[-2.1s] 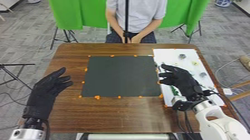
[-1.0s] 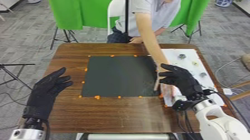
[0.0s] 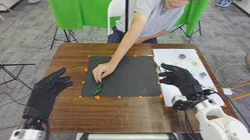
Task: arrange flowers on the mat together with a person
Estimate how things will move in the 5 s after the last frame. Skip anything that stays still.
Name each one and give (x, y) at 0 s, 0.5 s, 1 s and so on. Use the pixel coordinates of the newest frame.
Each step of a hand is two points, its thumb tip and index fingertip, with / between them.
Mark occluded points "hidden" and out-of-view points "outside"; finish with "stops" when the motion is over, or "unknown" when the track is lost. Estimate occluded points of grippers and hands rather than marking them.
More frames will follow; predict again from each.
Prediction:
right robot hand: (160, 81)/(159, 74) (160, 81)/(160, 74) (160, 81)/(160, 74) (160, 80)/(160, 73) (161, 80)/(160, 73) (181, 85)/(176, 77) (201, 90)/(192, 81) (207, 92)/(198, 85) (203, 94)/(198, 90) (202, 94)/(199, 91) (203, 95)/(201, 92)
human hand on the left: (101, 80)/(98, 82) (102, 80)/(99, 82) (123, 65)/(119, 68) (144, 50)/(140, 54) (164, 35)/(161, 40) (149, 36)/(147, 41) (135, 37)/(134, 41) (129, 37)/(129, 42) (129, 37)/(129, 42) (130, 39)/(130, 43) (130, 40)/(130, 44)
human hand on the right: (135, 40)/(133, 43) (135, 40)/(132, 43) (133, 40)/(131, 43) (132, 40)/(130, 43) (130, 40)/(129, 43) (129, 39)/(128, 43) (129, 38)/(128, 42) (129, 36)/(128, 41) (129, 35)/(128, 40) (148, 7)/(150, 8) (150, 1)/(153, 0)

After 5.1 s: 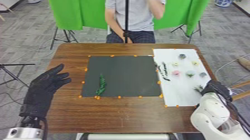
olive green branched sprig: (202, 91) (198, 90) (195, 73) (151, 64) (124, 73) (115, 83) (112, 86) (113, 86) (114, 86) (113, 87) (112, 88)
left robot hand: (71, 80)/(69, 74) (70, 80)/(68, 75) (68, 80)/(66, 74) (68, 77)/(66, 71) (70, 75)/(68, 69) (74, 73)/(72, 67) (74, 73)/(73, 68) (73, 76)/(71, 70) stops
right robot hand: (204, 95)/(201, 93) (204, 91)/(202, 89) (200, 77)/(196, 73) (155, 67)/(151, 63) (128, 75)/(125, 72) (121, 85)/(118, 82) (118, 86)/(113, 81) (122, 86)/(114, 81) (128, 91)/(120, 85) (125, 93)/(116, 88) (120, 96)/(111, 92)
human hand on the right: (150, 2)/(152, 0) (129, 37)/(128, 42) stops

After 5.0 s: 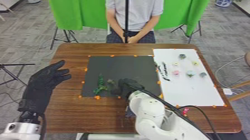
dark forked sprig: (162, 72) (162, 72) (162, 72) (160, 73) (154, 78) (140, 84) stops
left robot hand: (71, 76)/(69, 71) (65, 77)/(63, 72) (57, 80)/(53, 73) (54, 83)/(50, 76) (60, 79)/(56, 73) (62, 80)/(59, 74) (63, 80)/(60, 74) (64, 80)/(61, 73) (64, 79)/(61, 73) (65, 78)/(62, 72) (66, 77)/(63, 70)
right robot hand: (120, 96)/(111, 92) (138, 85)/(131, 80) (154, 77)/(152, 70) (156, 76)/(156, 69) (155, 76)/(155, 68) (154, 76)/(154, 69) (160, 77)/(159, 69) (173, 79)/(168, 68) (181, 80)/(173, 70) (177, 78)/(172, 74) (175, 76)/(171, 74)
human hand on the left: (129, 38)/(128, 42) (129, 38)/(128, 42) (131, 35)/(131, 39) (139, 43)/(138, 46) (149, 74)/(146, 76) (140, 73)/(136, 73) (146, 42)/(144, 44) (138, 30)/(137, 33) (126, 36)/(125, 40) stops
human hand on the right: (129, 39)/(128, 43) (129, 39)/(128, 43) (129, 37)/(128, 42) (129, 37)/(128, 41) (128, 39)/(127, 43) (128, 39)/(127, 43) (128, 36)/(127, 40) (129, 34)/(127, 38) stops

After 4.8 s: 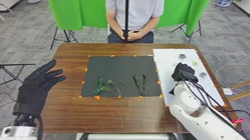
pink flower: hidden hidden (109, 74) hidden hidden hidden (95, 84) stops
left robot hand: (66, 78)/(63, 71) (66, 75)/(63, 69) (68, 59)/(66, 51) (73, 51)/(70, 43) (77, 46)/(75, 39) (78, 48)/(75, 40) (78, 49)/(75, 42) (65, 61)/(62, 54) (52, 72)/(49, 66) (48, 76)/(44, 70) (54, 73)/(49, 66)
right robot hand: (176, 78)/(172, 76) (174, 74)/(170, 71) (124, 75)/(120, 72) (104, 78)/(100, 74) (95, 81)/(90, 77) (95, 82)/(90, 77) (96, 82)/(89, 76) (113, 75)/(109, 69) (130, 69)/(128, 62) (141, 65)/(140, 58) (142, 65)/(141, 58)
human hand on the left: (126, 36)/(125, 39) (126, 36)/(125, 40) (126, 38)/(125, 41) (127, 38)/(125, 42) (127, 39)/(125, 42) (127, 39)/(125, 42) (127, 39)/(125, 42) (142, 39)/(144, 40) (158, 39)/(163, 39) (176, 52)/(182, 51) (168, 71)/(170, 70)

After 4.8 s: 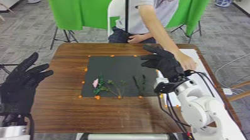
left robot hand: (53, 72)/(49, 66) (54, 74)/(50, 67) (55, 74)/(52, 68) (56, 74)/(53, 68) (57, 74)/(54, 68) (57, 74)/(54, 68) (58, 73)/(54, 67) (58, 73)/(54, 66) (58, 72)/(54, 66) (51, 73)/(48, 67) (43, 75)/(39, 68)
right robot hand: (141, 65)/(141, 58) (142, 66)/(142, 59) (143, 67)/(142, 60) (148, 67)/(147, 60) (166, 65)/(166, 58) (198, 67)/(189, 56) (202, 74)/(195, 71) (200, 76)/(195, 73) (199, 76)/(196, 74) (181, 71)/(178, 68) (127, 65)/(123, 62)
human hand on the left: (189, 71)/(193, 71) (136, 70)/(136, 69) (107, 69)/(104, 68) (128, 50)/(125, 51) (132, 31)/(132, 35) (127, 37)/(126, 40) (128, 38)/(127, 42) stops
human hand on the right: (129, 37)/(128, 41) (132, 38)/(130, 41) (134, 38)/(132, 42) (132, 37)/(130, 40) (130, 32)/(128, 37) (129, 35)/(128, 40) (129, 37)/(128, 42) stops

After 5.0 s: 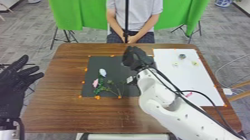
cream white daisy: (176, 65) (176, 65) (176, 65) (176, 65) (176, 65) (176, 65) hidden hidden hidden hidden (120, 79)
left robot hand: (43, 75)/(39, 68) (48, 73)/(44, 66) (51, 72)/(47, 65) (52, 72)/(49, 66) (53, 73)/(50, 67) (52, 76)/(48, 70) (52, 77)/(47, 71) (54, 78)/(49, 71) (57, 78)/(52, 71) stops
right robot hand: (127, 65)/(123, 62) (114, 76)/(109, 72) (107, 83)/(103, 80) (108, 85)/(102, 80) (110, 82)/(104, 72) (123, 72)/(116, 62) (147, 66)/(142, 57) (166, 65)/(167, 58) (166, 67)/(167, 60) (165, 68)/(166, 60) (164, 69)/(165, 61)
human hand on the left: (128, 39)/(127, 43) (128, 39)/(127, 43) (128, 39)/(127, 43) (128, 39)/(127, 43) (128, 39)/(127, 43) (129, 37)/(128, 42) (135, 34)/(133, 39) (147, 38)/(146, 41) (166, 65)/(169, 65) (142, 69)/(140, 69) (133, 61)/(129, 62)

